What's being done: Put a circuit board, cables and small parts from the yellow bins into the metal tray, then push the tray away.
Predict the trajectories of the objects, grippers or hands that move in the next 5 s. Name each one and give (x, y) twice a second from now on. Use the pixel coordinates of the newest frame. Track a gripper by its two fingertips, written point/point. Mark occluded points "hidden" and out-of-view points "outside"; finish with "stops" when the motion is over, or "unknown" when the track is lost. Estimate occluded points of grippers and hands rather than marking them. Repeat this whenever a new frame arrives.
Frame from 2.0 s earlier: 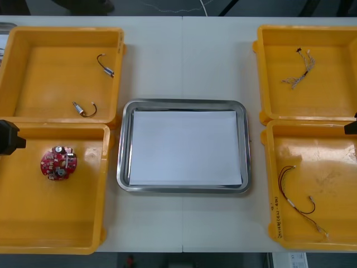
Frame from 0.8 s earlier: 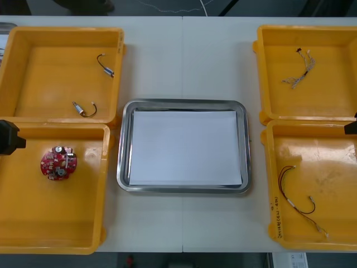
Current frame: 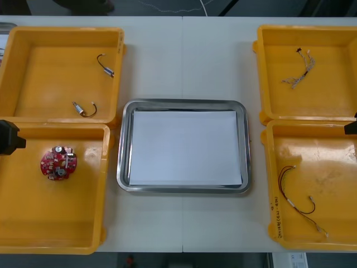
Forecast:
robot's left gripper: (22, 145)/(0, 147) (22, 145)/(0, 147) (22, 145)/(0, 147) (23, 146)/(1, 148) (38, 151)/(17, 152) (57, 157)/(36, 162) (62, 166)/(43, 173) (66, 169)/(47, 176) (70, 171)/(51, 180) (73, 171)/(55, 180) (75, 172)/(57, 180)
robot's right gripper: (345, 131)/outside (345, 131)/outside (345, 131)/outside (346, 134)/outside (345, 148)/outside (330, 183)/(350, 180) (310, 193)/(328, 190) (299, 200)/(317, 197) (291, 203)/(308, 199) (288, 209)/(305, 204) (287, 211)/(304, 205)

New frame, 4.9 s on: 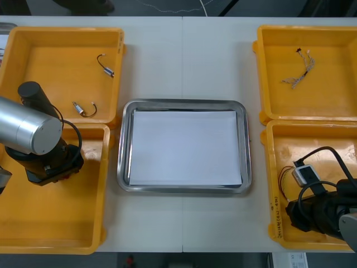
long multicoloured cable: (298, 202) (298, 202) (298, 202) (303, 205) (318, 203) (339, 189) (346, 169) (349, 157) (345, 146) (340, 148) (339, 148)
robot's left gripper: (75, 172)/(57, 180) (69, 175)/(65, 176) (70, 175)/(67, 176) (68, 166)/(68, 166) (53, 147)/(52, 147) (57, 145)/(47, 149) (61, 148)/(41, 155) (68, 164)/(48, 171) (70, 171)/(50, 178) (70, 168)/(51, 175) (71, 166)/(52, 172)
robot's right gripper: (288, 210)/(305, 205) (287, 210)/(304, 205) (287, 208)/(304, 203) (294, 206)/(294, 206) (313, 208)/(313, 208) (337, 192)/(337, 192) (343, 167)/(343, 167) (347, 158)/(348, 158) (343, 146)/(343, 146) (337, 148)/(338, 148) (336, 148)/(337, 148)

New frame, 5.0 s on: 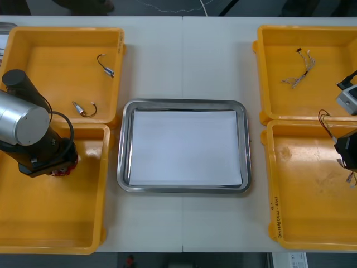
red round circuit board: (60, 160) (60, 160) (60, 160) (61, 160) (61, 158) (60, 143) (69, 136) hidden hidden hidden hidden
long multicoloured cable: (339, 148) (329, 147) (331, 150) stops
robot's left gripper: (71, 166)/(52, 172) (74, 165)/(55, 172) (76, 167)/(58, 173) (72, 169)/(66, 171) (71, 172)/(65, 174) (67, 153)/(60, 155) (81, 149)/(75, 150) (119, 144)/(113, 145) (152, 152)/(146, 153) (147, 162)/(141, 163) (153, 167)/(148, 167)
robot's right gripper: (336, 148)/(337, 148) (327, 148)/(328, 148) (329, 151)/(330, 151) (331, 151)/(331, 151) (331, 151)/(331, 151) (332, 150)/(332, 150) stops

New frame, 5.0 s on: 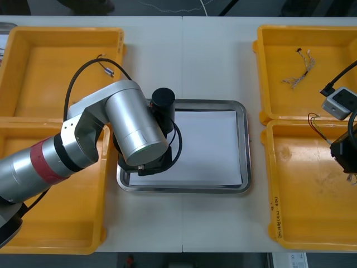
long multicoloured cable: (334, 149) (334, 149) (334, 149) (334, 149) (318, 144) hidden hidden hidden hidden (207, 156) (207, 156)
robot's left gripper: (153, 167)/(148, 167) (160, 167)/(141, 169) (162, 163)/(143, 164) (153, 133)/(133, 138) (117, 106)/(98, 114) (91, 92)/(73, 103) (78, 91)/(60, 101) (73, 100)/(54, 109) (73, 102)/(54, 108) (75, 98)/(57, 105) (85, 99)/(69, 106)
robot's right gripper: (333, 149)/(333, 149) (333, 149)/(333, 149) (333, 149)/(333, 149) (333, 149)/(333, 149) (327, 149)/(327, 148) (278, 146)/(278, 146) (236, 152)/(236, 152) (213, 148)/(213, 148) (211, 163)/(211, 162) (211, 169)/(210, 157) (212, 174)/(209, 156)

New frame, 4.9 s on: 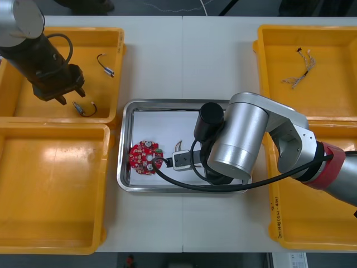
small silver motor with wire: (84, 110) (84, 110) (84, 111) (84, 111) (84, 110) (83, 95) (75, 85) (99, 95) (124, 104) (148, 114) (150, 124)
robot's left gripper: (84, 97)/(68, 104) (88, 104)/(72, 110) (90, 108)/(74, 114) (88, 111)/(77, 115) (85, 110)/(81, 112) (83, 95)/(78, 97) (76, 85)/(70, 86) (95, 79)/(90, 80) (132, 99)/(127, 100) (148, 111)/(143, 112) (153, 124)/(147, 125)
robot's right gripper: (212, 174)/(209, 156) (222, 161)/(222, 142) (229, 125)/(233, 104) (292, 95)/(305, 77) (331, 87)/(350, 76) (329, 72)/(350, 73) (311, 60)/(330, 67) (302, 59)/(317, 69) (294, 73)/(304, 86) (284, 75)/(292, 89) (282, 82)/(290, 96)

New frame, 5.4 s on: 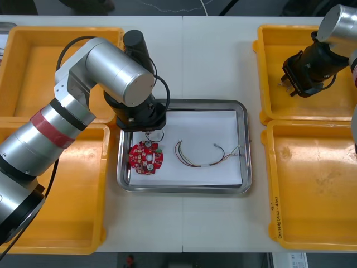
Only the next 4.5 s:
short grey wire bundle: (296, 74) (296, 75) (294, 76) (299, 73) (313, 67) (326, 55) (311, 42) (265, 61) (226, 98) (205, 118)
robot's left gripper: (152, 130)/(148, 130) (151, 128)/(146, 128) (155, 126)/(138, 128) (145, 119)/(127, 122) (127, 98)/(108, 104) (110, 85)/(92, 93) (106, 83)/(87, 90) (107, 68)/(90, 76) (105, 62)/(90, 72) (104, 56)/(90, 66)
robot's right gripper: (282, 83)/(290, 96) (283, 82)/(290, 95) (286, 87)/(286, 88) (293, 88)/(293, 88) (312, 71)/(312, 71) (334, 66)/(335, 66) (330, 44)/(330, 44) (272, 57)/(272, 57) (242, 95)/(242, 95) (218, 114)/(218, 114)

